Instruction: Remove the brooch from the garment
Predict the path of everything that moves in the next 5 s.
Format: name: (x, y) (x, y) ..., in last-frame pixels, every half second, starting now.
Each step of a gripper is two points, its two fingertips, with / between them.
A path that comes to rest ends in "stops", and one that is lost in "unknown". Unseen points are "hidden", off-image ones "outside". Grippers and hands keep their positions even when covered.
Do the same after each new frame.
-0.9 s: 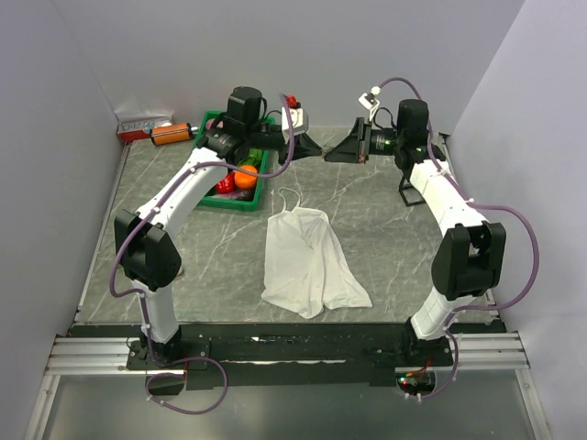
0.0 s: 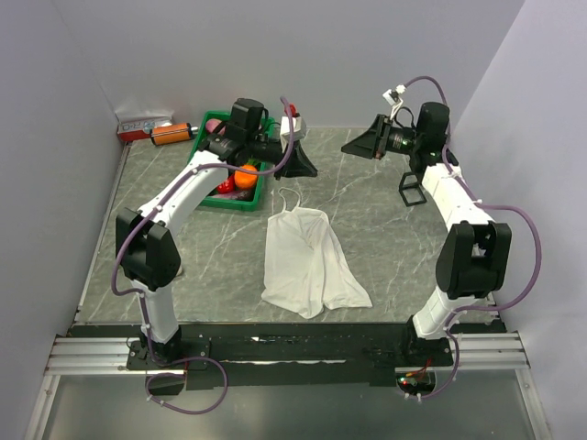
tiny brooch: (319, 172) (320, 172) (321, 173) (369, 175) hidden hidden hidden hidden hidden hidden hidden
robot's left gripper: (317, 174)/(317, 174) (317, 174)/(317, 174) (317, 175)/(317, 175) (303, 161)/(306, 179) (292, 155)/(297, 173) (289, 161)/(294, 179) stops
robot's right gripper: (341, 148)/(343, 147) (324, 174)/(324, 168) (323, 173)/(323, 173) (360, 174)/(360, 174) (418, 177)/(418, 177) (425, 183)/(425, 183) (426, 186)/(426, 186) (418, 190)/(418, 190) (416, 186)/(416, 186) (412, 189)/(412, 189) (411, 198)/(414, 193)

